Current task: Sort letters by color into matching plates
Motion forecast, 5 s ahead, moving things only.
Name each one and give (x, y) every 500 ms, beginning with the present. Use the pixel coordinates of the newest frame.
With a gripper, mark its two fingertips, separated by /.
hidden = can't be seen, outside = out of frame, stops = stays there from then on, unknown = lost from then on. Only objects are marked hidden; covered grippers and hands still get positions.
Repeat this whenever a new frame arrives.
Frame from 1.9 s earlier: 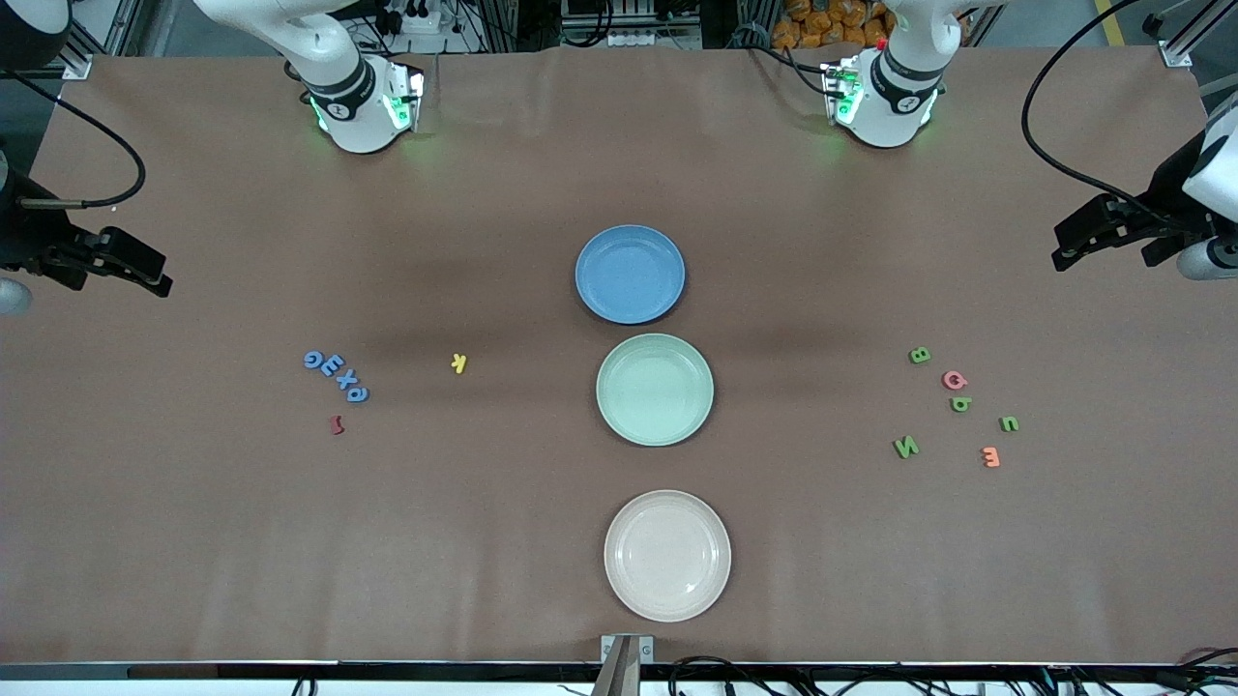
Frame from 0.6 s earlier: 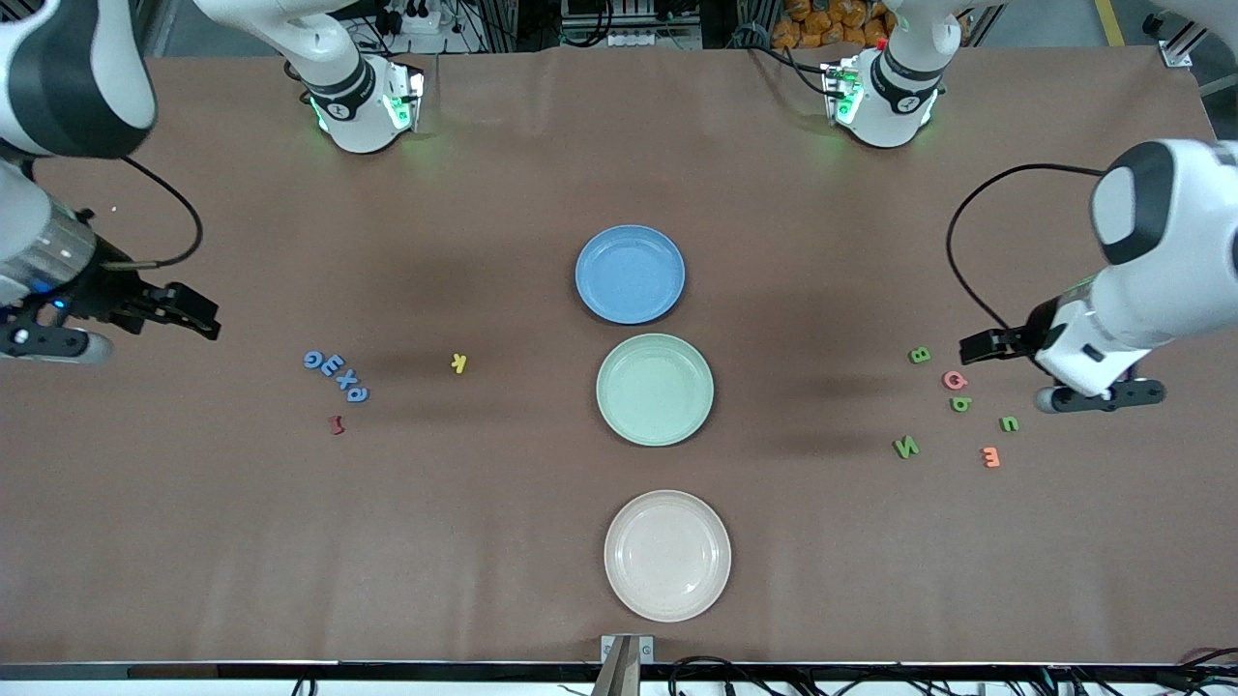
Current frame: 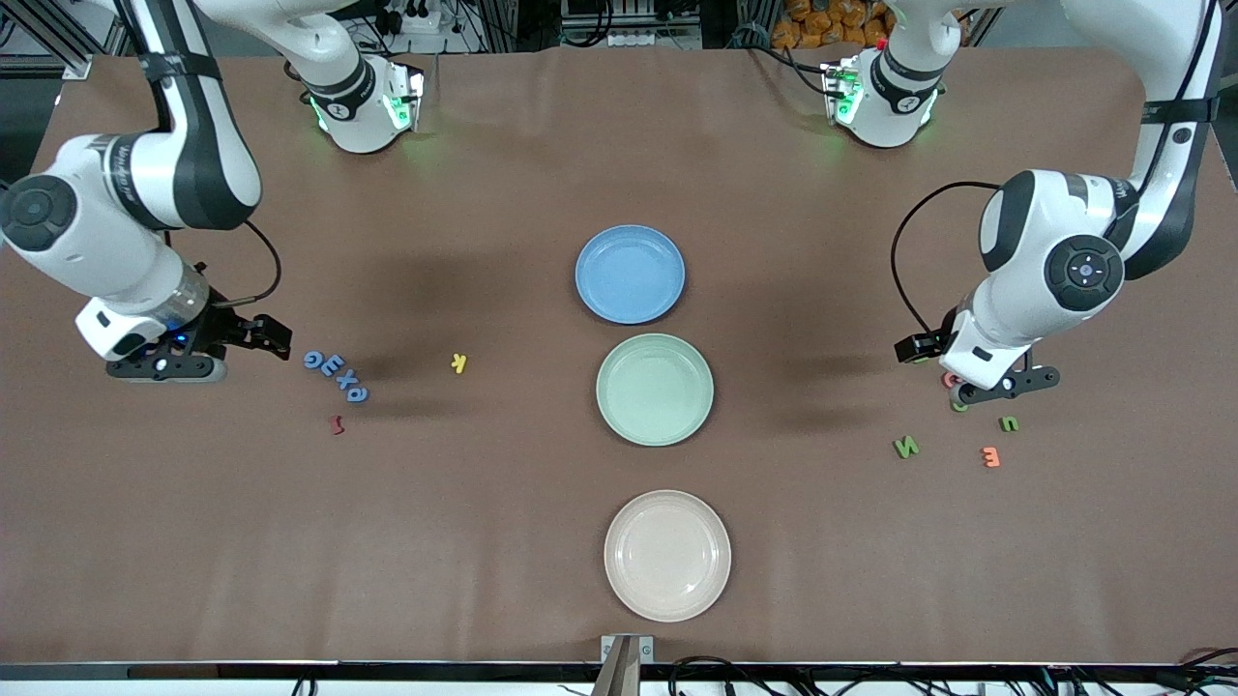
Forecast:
robot's left gripper: (908, 357)/(962, 345) (918, 360)/(963, 347) (919, 358)/(960, 345) (917, 364)/(956, 351) (907, 364)/(945, 352) (908, 363)/(945, 351) (905, 365)/(939, 353) (911, 364)/(927, 359) (900, 373)/(916, 369) (852, 380)/(869, 377) (770, 379)/(789, 377)
robot's right gripper: (225, 355)/(284, 354) (216, 342)/(269, 353) (245, 330)/(269, 370) (247, 326)/(254, 376) (242, 332)/(249, 381) (245, 333)/(241, 385) (258, 333)/(244, 385) (282, 333)/(268, 381) (300, 332)/(288, 378) (305, 335)/(293, 380) (309, 336)/(299, 381)

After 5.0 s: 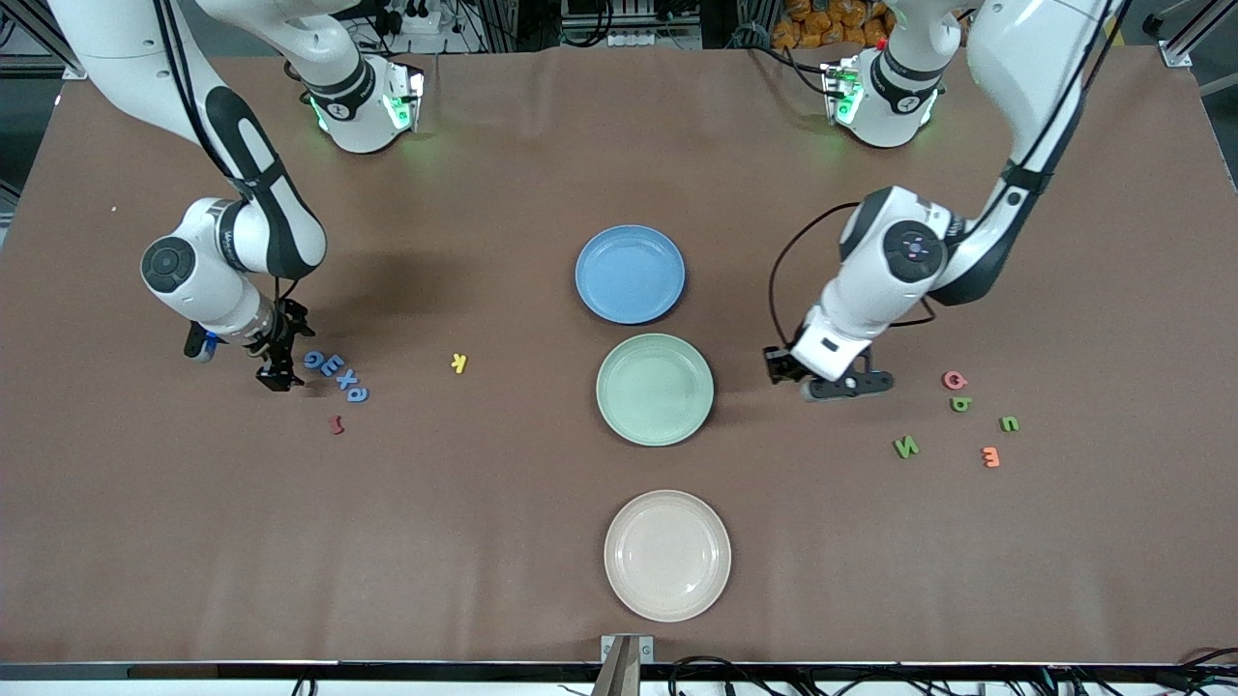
robot's left gripper: (773, 379)/(792, 377) (699, 365)/(718, 364) (677, 370)/(696, 369) (685, 386)/(733, 380) (797, 420)/(849, 417) (871, 434)/(914, 432) (887, 436)/(924, 431) (891, 440)/(927, 434) (888, 449)/(924, 441) stops
robot's right gripper: (309, 336)/(299, 381) (313, 338)/(303, 383) (316, 344)/(310, 379) (315, 350)/(312, 375) (314, 354)/(313, 371) (313, 349)/(315, 366) (303, 337)/(309, 353) (313, 339)/(323, 353) (357, 341)/(371, 351) (412, 333)/(430, 335) (488, 309)/(507, 306)

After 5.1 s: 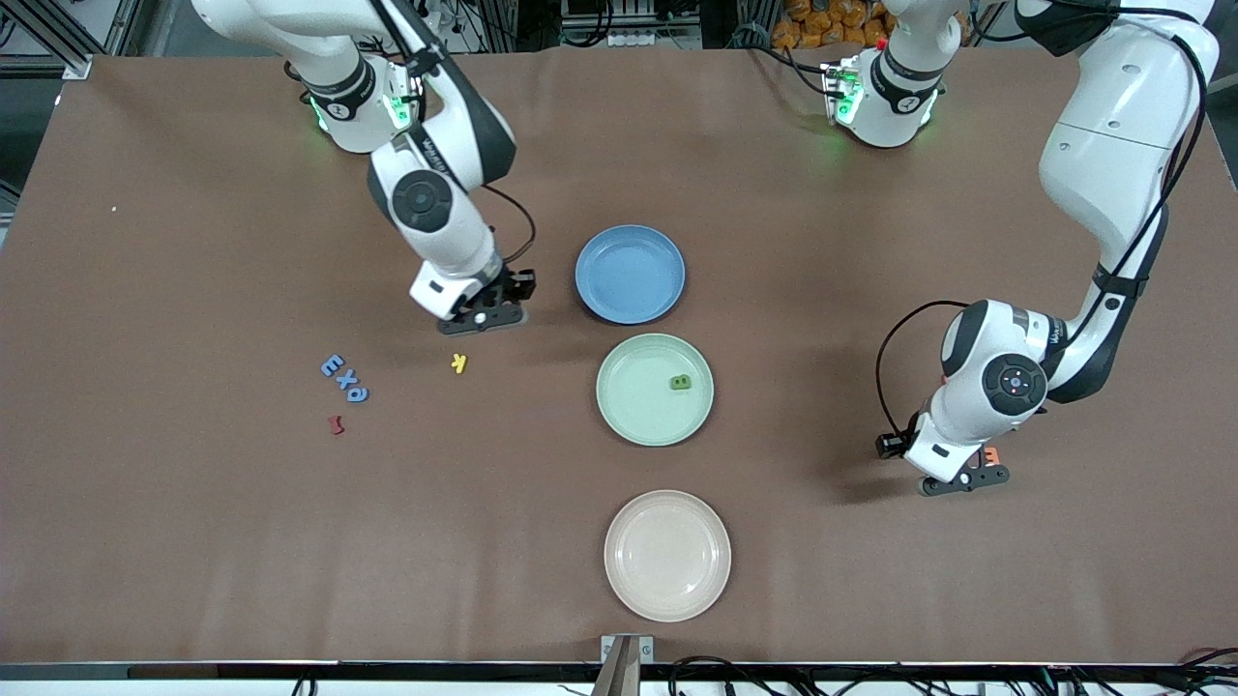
robot's left gripper: (887, 454)/(921, 448) (890, 455)/(914, 451) (889, 456)/(906, 452) (837, 451)/(854, 447) (751, 426)/(768, 422) (714, 418)/(731, 414) (683, 399)/(700, 395) (650, 374)/(667, 369) (638, 375)/(674, 364) (684, 412)/(734, 398) (767, 426)/(822, 420)
robot's right gripper: (499, 307)/(518, 303) (566, 295)/(584, 288) (598, 278)/(618, 269) (582, 288)/(627, 268) (545, 320)/(593, 304) (467, 367)/(519, 350) (362, 395)/(418, 386) (267, 405)/(325, 402) (214, 401)/(270, 406) (217, 390)/(271, 400) (228, 373)/(279, 390)

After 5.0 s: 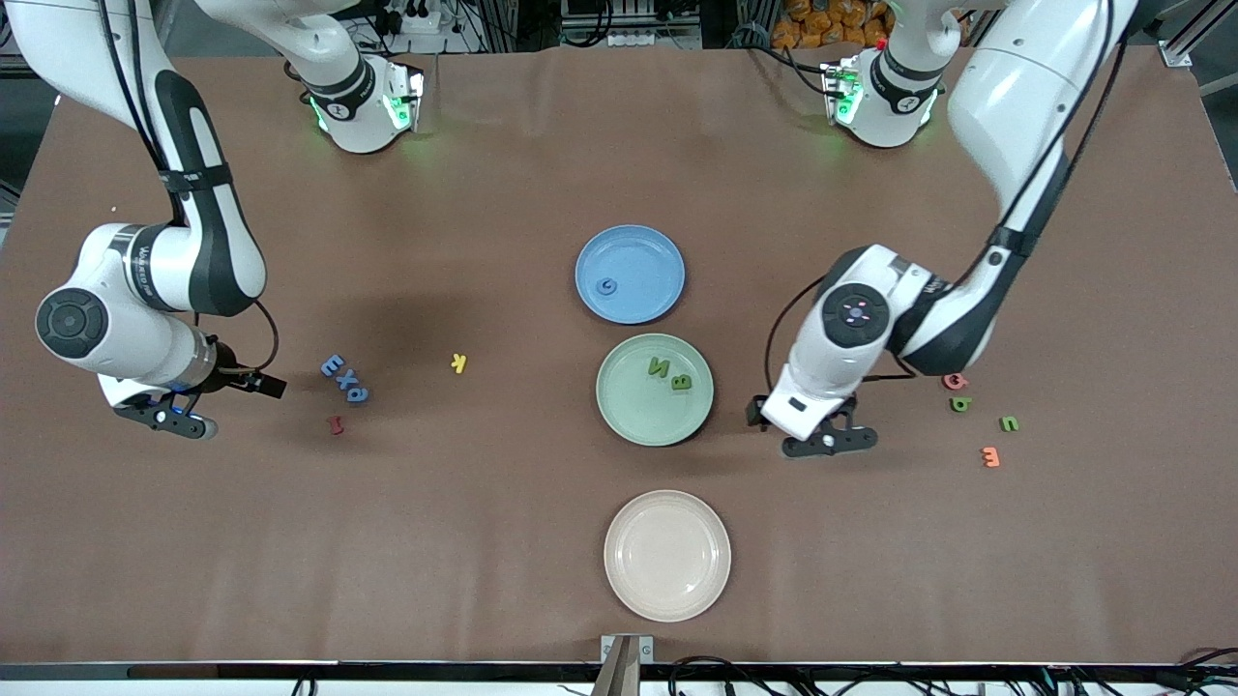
robot's left gripper: (764, 426)/(819, 419) (865, 432)/(921, 425) (889, 428)/(942, 419) (895, 426)/(948, 416) (921, 419)/(972, 412) (943, 410)/(992, 406) (931, 404)/(979, 401) (940, 404)/(981, 400) (953, 406)/(972, 405) (926, 422)/(946, 423) (843, 426)/(864, 431)
robot's right gripper: (228, 373)/(279, 390) (238, 364)/(272, 402) (262, 364)/(273, 414) (273, 371)/(270, 424) (277, 372)/(268, 426) (272, 370)/(270, 423) (288, 375)/(271, 428) (301, 373)/(279, 425) (296, 370)/(282, 423) (282, 366)/(279, 418) (268, 358)/(271, 410)

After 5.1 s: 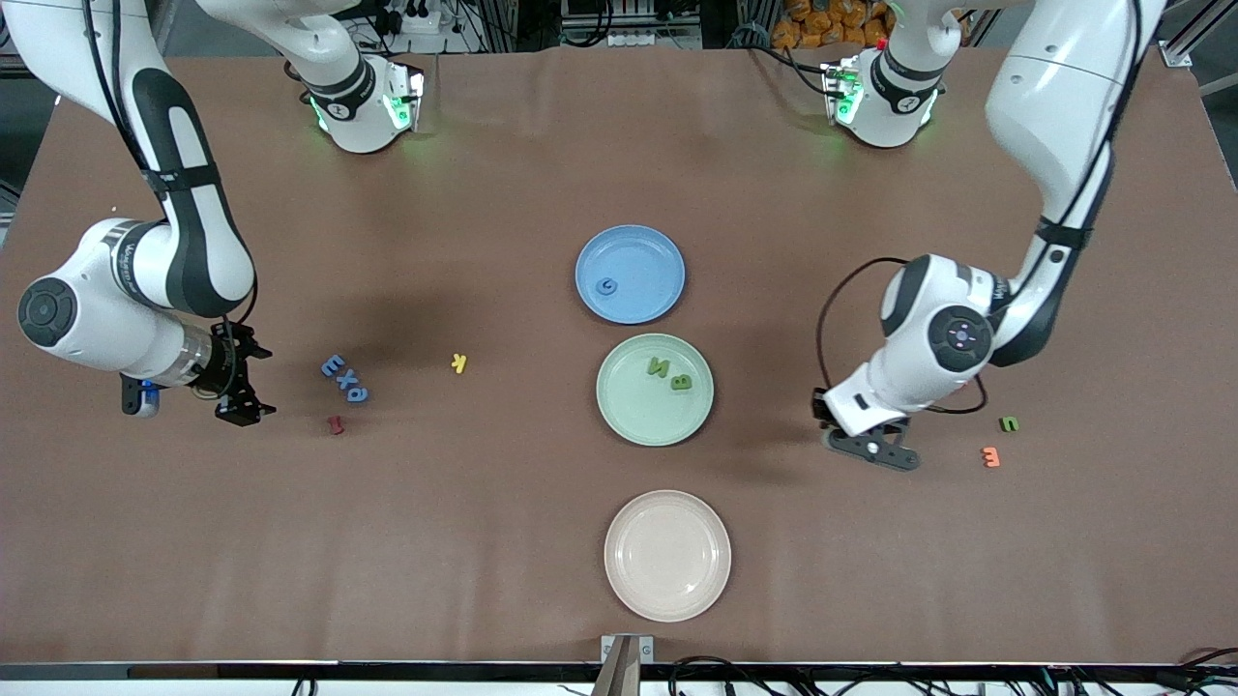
robot's left gripper: (826, 424)/(846, 430) (717, 409)/(736, 413) (667, 415)/(686, 419) (656, 413)/(682, 416) (683, 430)/(735, 432) (821, 438)/(874, 435) (927, 436)/(983, 439) (981, 420)/(1034, 427) (990, 425)/(1034, 427) (1001, 433)/(1043, 433) (1004, 434)/(1039, 434)
robot's right gripper: (267, 358)/(271, 409) (280, 356)/(271, 409) (296, 348)/(282, 400) (303, 329)/(302, 379) (301, 329)/(308, 378) (298, 339)/(308, 386) (307, 342)/(333, 381) (309, 336)/(345, 366) (306, 340)/(349, 359) (302, 342)/(347, 356) (295, 353)/(340, 366)

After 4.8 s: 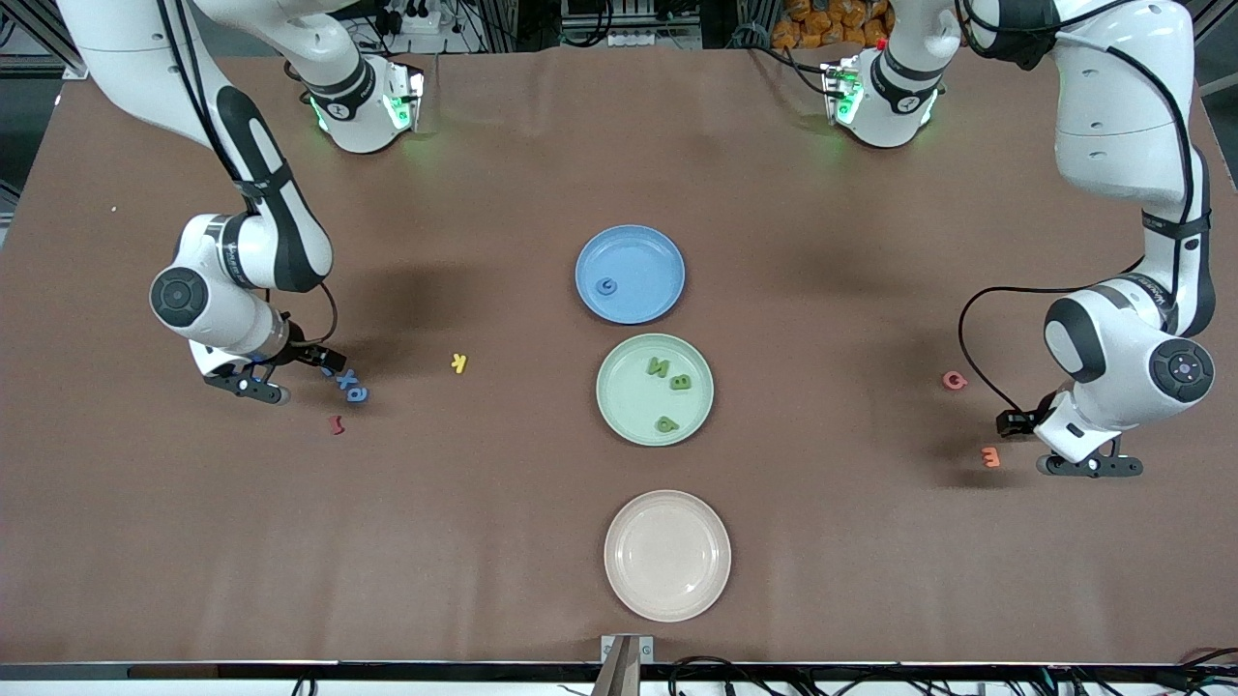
robot's left gripper: (1005, 434)/(1043, 434) (1002, 433)/(1037, 434) (1002, 432)/(1034, 432) (1002, 430)/(1028, 431) (1003, 432)/(1018, 432) (984, 432)/(999, 434) (913, 426)/(927, 429) (768, 392)/(782, 389) (684, 369)/(697, 363) (664, 378)/(693, 364) (677, 403)/(728, 382)
robot's right gripper: (293, 351)/(338, 365) (306, 354)/(352, 366) (312, 351)/(357, 362) (314, 350)/(358, 361) (312, 354)/(356, 363) (313, 357)/(351, 365) (315, 359)/(347, 365) (320, 362)/(341, 366) (321, 363)/(339, 367) (312, 367)/(340, 373) (311, 370)/(335, 376)

